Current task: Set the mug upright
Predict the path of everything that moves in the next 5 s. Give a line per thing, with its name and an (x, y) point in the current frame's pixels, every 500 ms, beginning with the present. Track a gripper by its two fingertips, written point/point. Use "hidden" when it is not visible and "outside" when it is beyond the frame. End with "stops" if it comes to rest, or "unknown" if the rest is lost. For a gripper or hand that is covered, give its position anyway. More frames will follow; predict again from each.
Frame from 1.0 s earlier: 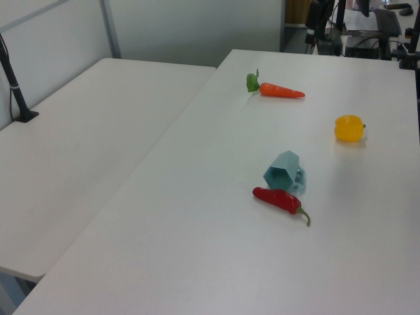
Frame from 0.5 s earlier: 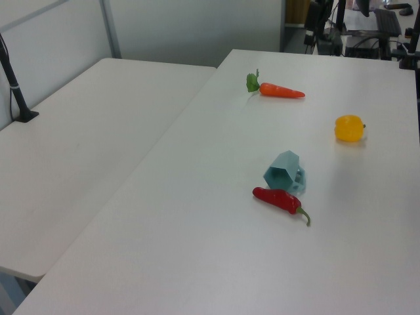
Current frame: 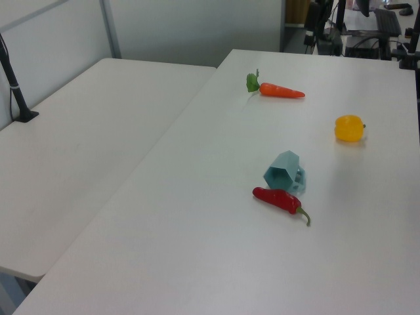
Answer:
light blue hexagonal mug: (285, 173) (285, 173) (285, 173) (285, 173) (285, 173) (285, 172) (288, 168) (294, 161) (295, 153) (295, 144) (284, 122)
gripper: (317, 37)/(307, 45) (317, 38)/(308, 48) (308, 58)/(298, 75) (296, 102)/(287, 126) (285, 140)/(274, 166) (281, 146)/(270, 172) (293, 140)/(285, 167) (297, 141)/(293, 162) (297, 141)/(295, 148) (299, 133)/(298, 135) (286, 115)/(286, 116)

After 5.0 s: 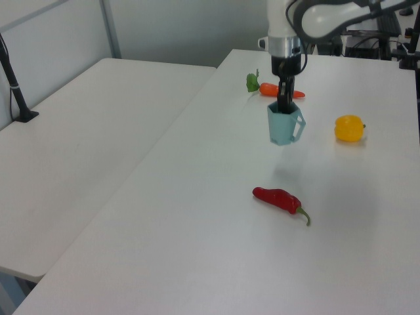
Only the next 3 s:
light blue hexagonal mug: (284, 123) (277, 116) (283, 124) stops
gripper: (287, 116)/(286, 117) (277, 110)/(277, 111) (281, 118)/(281, 119) (277, 112)/(280, 119) (288, 54)/(282, 62) (330, 27)/(319, 34) (325, 28)/(318, 35)

